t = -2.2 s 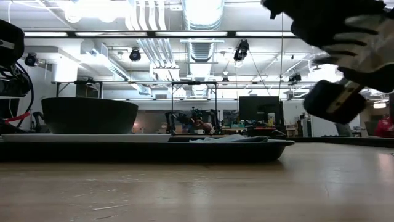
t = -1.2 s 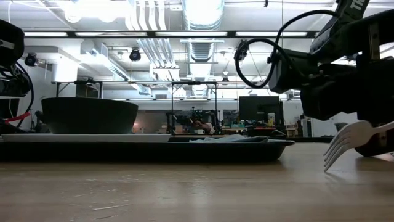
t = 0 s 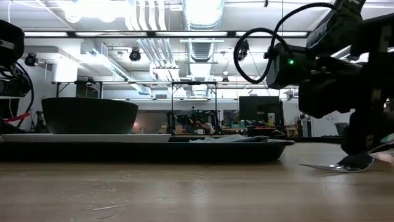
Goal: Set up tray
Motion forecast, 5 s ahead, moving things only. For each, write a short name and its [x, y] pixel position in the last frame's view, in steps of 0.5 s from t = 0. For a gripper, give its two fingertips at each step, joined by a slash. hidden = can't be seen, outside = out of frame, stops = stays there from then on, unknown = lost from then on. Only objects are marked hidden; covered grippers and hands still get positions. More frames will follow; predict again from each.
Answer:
fork with pale handle: [373, 158] [376, 160] [377, 163] [376, 163] [372, 155] [360, 128] [318, 108] [295, 110] [272, 111] [249, 118] [226, 136]
robot's right gripper: outside outside outside outside outside outside [337, 115]/[337, 115] [299, 125]/[299, 126] [279, 131]/[280, 131] [239, 118]/[239, 118] [223, 138]/[224, 138]

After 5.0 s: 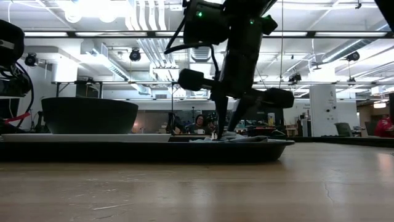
robot's right gripper: [223, 138]/[224, 138] [225, 139]/[226, 139] [223, 139]/[229, 140] [212, 129]/[219, 131] [207, 113]/[213, 116] [234, 103]/[240, 108] [375, 105]/[369, 109] outside outside outside outside

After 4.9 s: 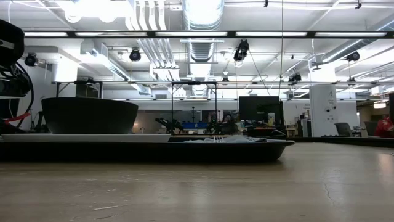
spoon with green handle: hidden hidden hidden [385, 125] [370, 80] [353, 94] [322, 101] [260, 104] [228, 112] [196, 120] [202, 125]
robot's right gripper: outside outside outside outside outside [391, 100]/[393, 101] [315, 107]/[319, 108] [252, 108]/[256, 110] [226, 103]/[230, 104] [193, 120]/[197, 122] [200, 125]/[203, 127]

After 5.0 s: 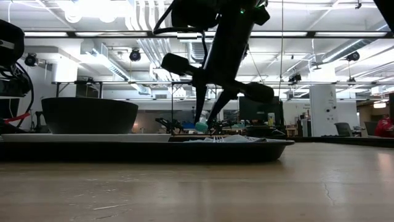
spoon with green handle: [202, 125] [205, 139] stops
robot's right gripper: [200, 125]/[203, 127] [202, 150]/[206, 152] [201, 149]/[208, 151] [201, 143]/[211, 145] [198, 138]/[212, 141] [204, 109]/[217, 112] [225, 98]/[233, 105] [294, 100]/[292, 105] [365, 93]/[342, 98] outside outside

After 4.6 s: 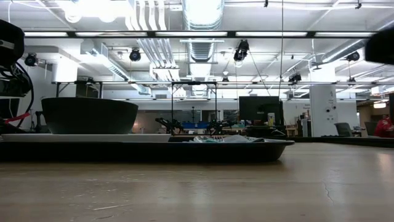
knife with pale handle: hidden hidden hidden hidden [336, 73] [320, 85] [300, 100] [275, 114] [251, 131] [247, 133] [245, 135]
robot's right gripper: outside outside outside outside outside [357, 94]/[357, 94] [301, 104]/[302, 105] [284, 120]/[286, 120] [249, 134]/[251, 135] [235, 133]/[237, 134] [242, 136]/[246, 137]

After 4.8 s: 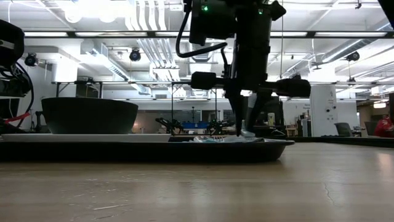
robot's right gripper: [242, 135]/[244, 135] [238, 136]/[249, 137] [206, 127]/[217, 129] [159, 47]/[164, 49] [229, 55]/[224, 59] [318, 55]/[307, 59] [363, 59]/[347, 61] [363, 52]/[349, 56] stops

